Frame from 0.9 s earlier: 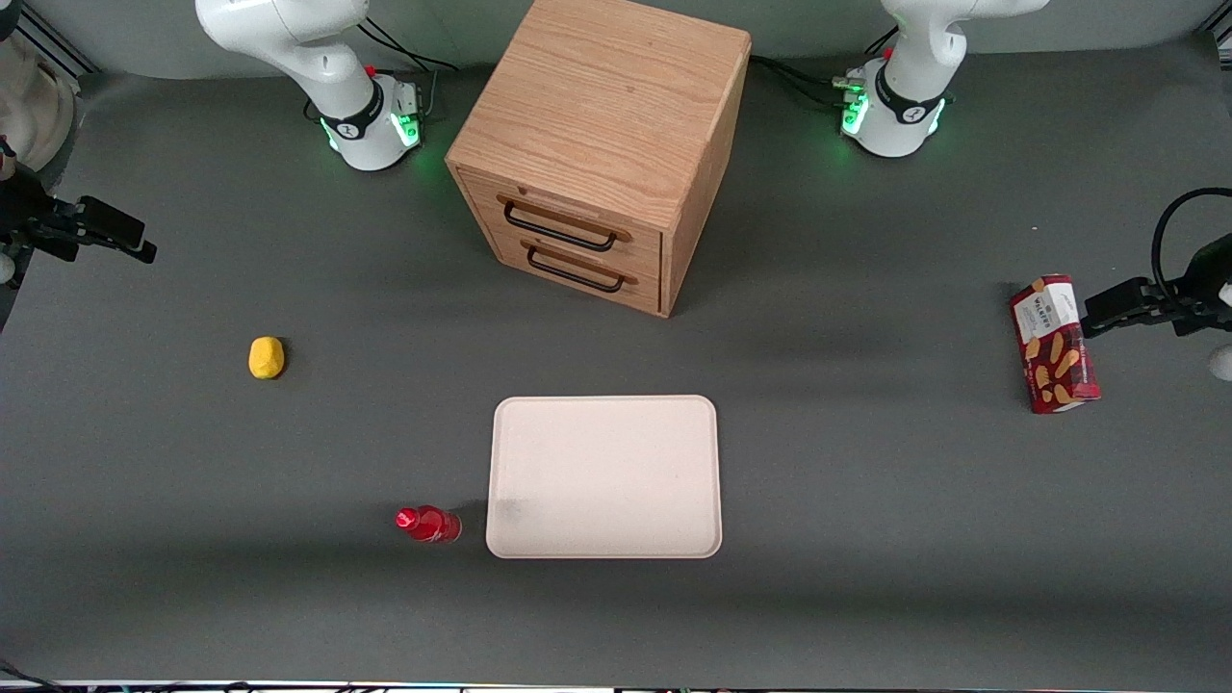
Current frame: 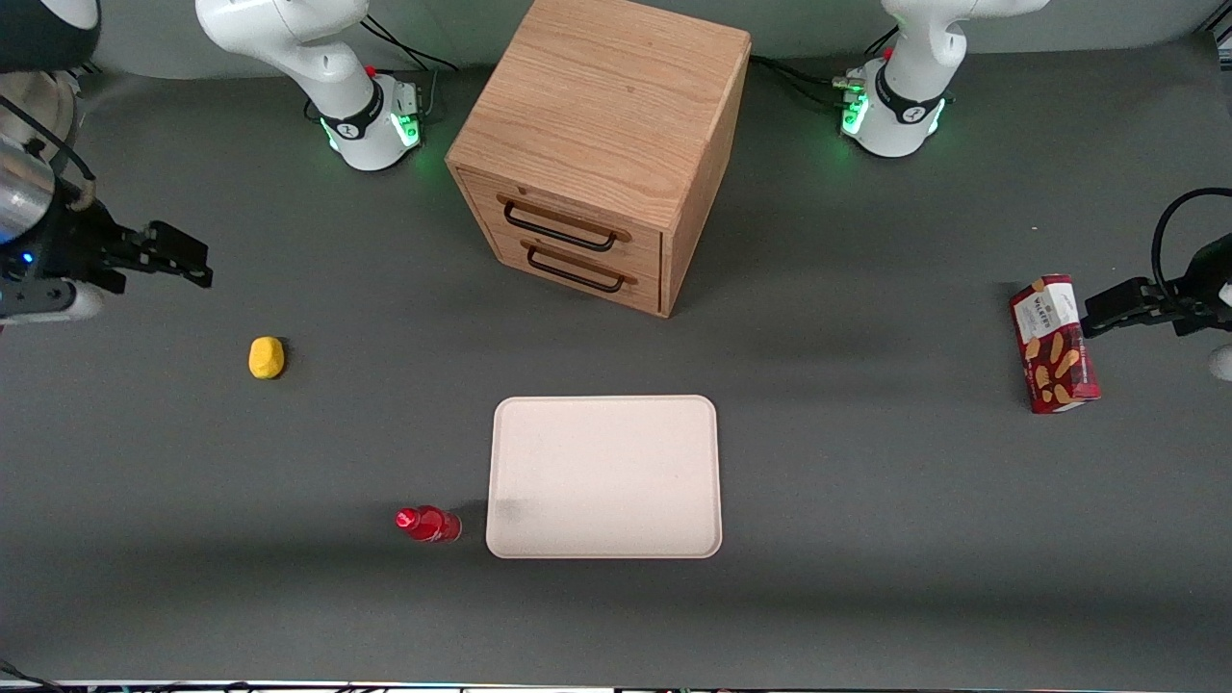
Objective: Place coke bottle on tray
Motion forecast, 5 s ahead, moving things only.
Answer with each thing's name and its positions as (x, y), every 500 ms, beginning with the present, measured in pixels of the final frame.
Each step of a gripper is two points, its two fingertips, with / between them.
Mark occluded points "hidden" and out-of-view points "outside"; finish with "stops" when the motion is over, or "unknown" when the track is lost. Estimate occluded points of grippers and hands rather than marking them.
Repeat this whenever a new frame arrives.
red coke bottle: (431, 524) (431, 524) (431, 524) (431, 524) (431, 524) (431, 524) (433, 525) (409, 506) (389, 482) (418, 467) (478, 499)
gripper: (127, 286)/(206, 280) (200, 387)/(280, 375) (298, 494)/(369, 479) (359, 524)/(421, 510) (383, 528)/(442, 514) (390, 527)/(440, 515) (406, 525)/(426, 521) (394, 516)/(415, 511) (342, 474)/(367, 468) (364, 452)/(391, 442) (454, 486)/(478, 476)

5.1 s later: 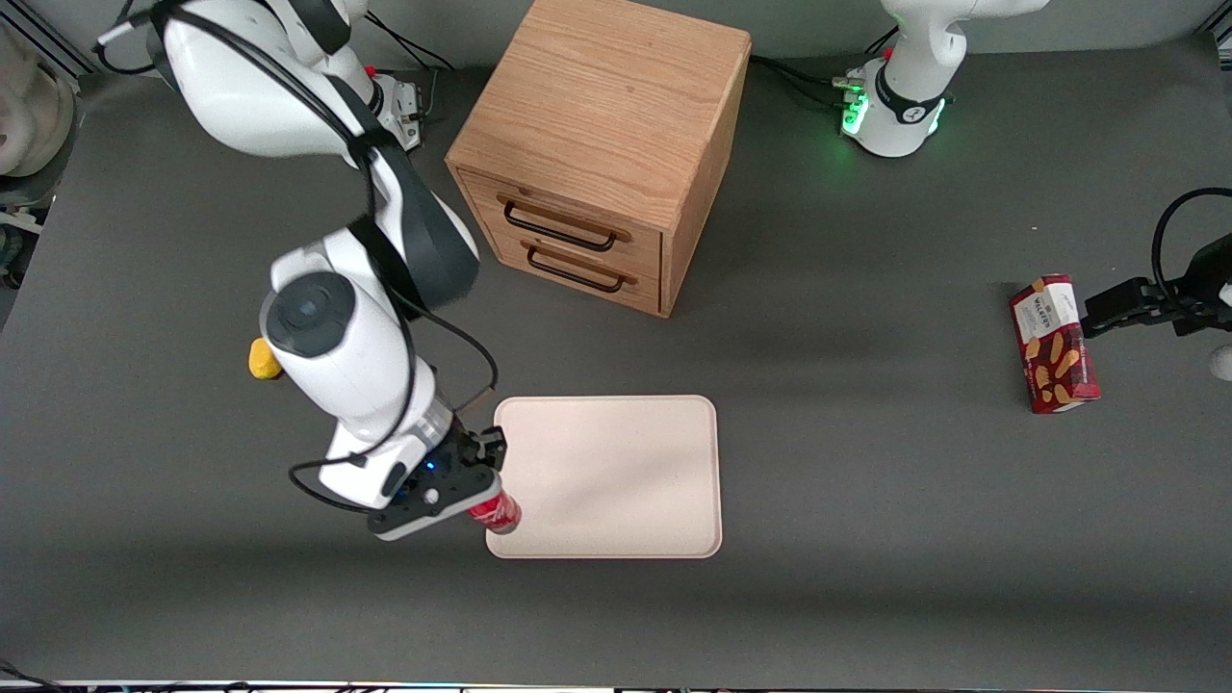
red coke bottle: (493, 508) (518, 517) (521, 513) (516, 510) stops
gripper: (464, 498)/(487, 488) (495, 512)/(516, 503) (499, 508)/(519, 501) (497, 507)/(517, 499) (491, 505)/(512, 498) (478, 510)/(521, 495) (441, 500)/(501, 480) (326, 434)/(390, 426) (213, 303)/(277, 301) (101, 248)/(170, 250) (118, 276)/(187, 277)

